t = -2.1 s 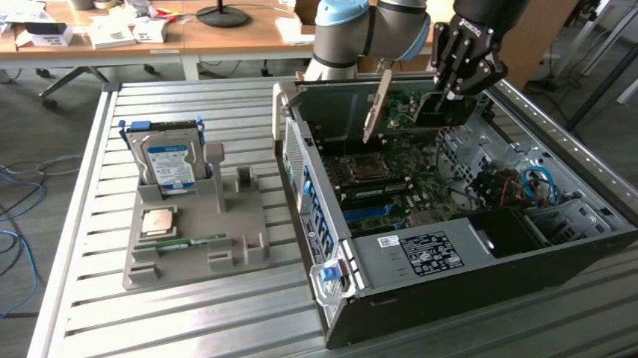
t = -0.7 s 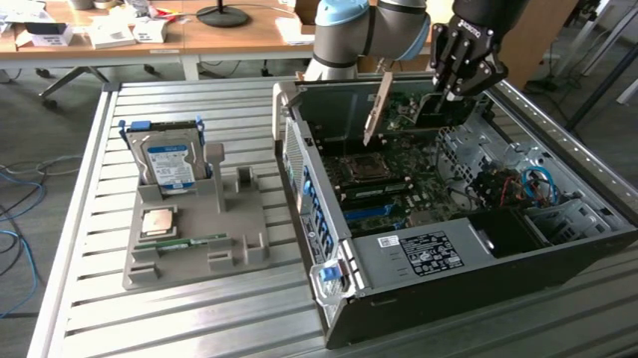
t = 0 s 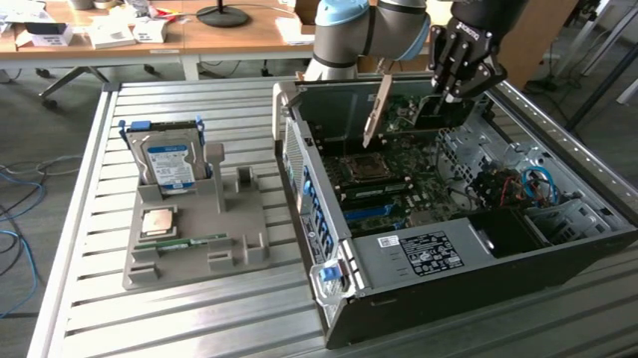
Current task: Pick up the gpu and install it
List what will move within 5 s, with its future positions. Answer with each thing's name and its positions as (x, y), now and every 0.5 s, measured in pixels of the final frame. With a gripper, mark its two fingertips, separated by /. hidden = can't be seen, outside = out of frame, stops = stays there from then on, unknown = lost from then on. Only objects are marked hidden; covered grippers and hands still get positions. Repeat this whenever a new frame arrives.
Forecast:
green graphics card: (419, 111) (417, 113) (417, 114) (417, 114) (415, 116) (414, 118) (413, 120) (411, 124) stops
gripper: (433, 104)/(439, 111) (432, 106)/(438, 112) (432, 106)/(438, 113) (432, 106)/(438, 113) (431, 108)/(437, 114) (431, 109)/(436, 116) (429, 111)/(435, 118) (427, 115)/(433, 122) stops

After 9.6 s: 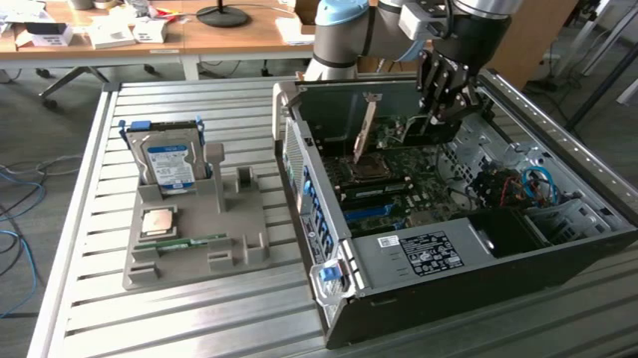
green graphics card: (406, 131) (405, 133) (405, 134) (404, 136) (403, 137) (403, 138) (402, 140) (402, 141) (401, 143) (401, 145) (400, 149)
gripper: (422, 122)/(426, 130) (422, 124)/(426, 131) (420, 127)/(425, 134) (419, 129)/(424, 136) (419, 129)/(424, 137) (416, 130)/(421, 137) (416, 131)/(421, 138) (417, 132)/(421, 139) (418, 134)/(422, 142) (417, 137)/(421, 145) (415, 141)/(419, 149)

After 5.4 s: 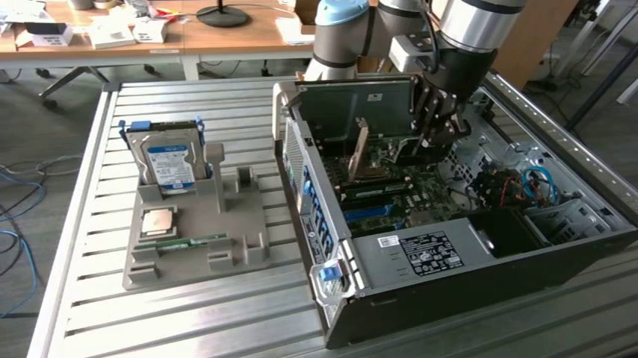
green graphics card: (399, 151) (398, 153) (398, 155) (399, 157) (401, 159) (400, 161) (399, 164) (398, 167) (396, 170) stops
gripper: (414, 143)/(418, 151) (413, 146)/(417, 153) (413, 147)/(417, 154) (415, 150)/(420, 158) (416, 152)/(420, 159) (416, 153)/(420, 160) (414, 156)/(418, 164) (413, 160)/(417, 167) (412, 162)/(416, 170) stops

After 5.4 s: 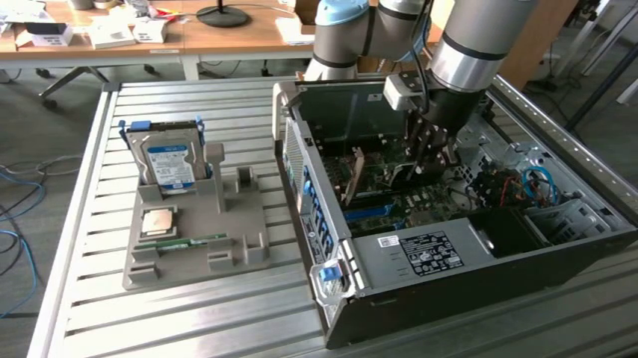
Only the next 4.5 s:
gripper: (409, 168)/(413, 175) (408, 168)/(412, 176) (405, 168)/(409, 176) (403, 169)/(407, 177) (402, 170)/(406, 178) (402, 171)/(407, 179) (401, 173)/(406, 181) stops

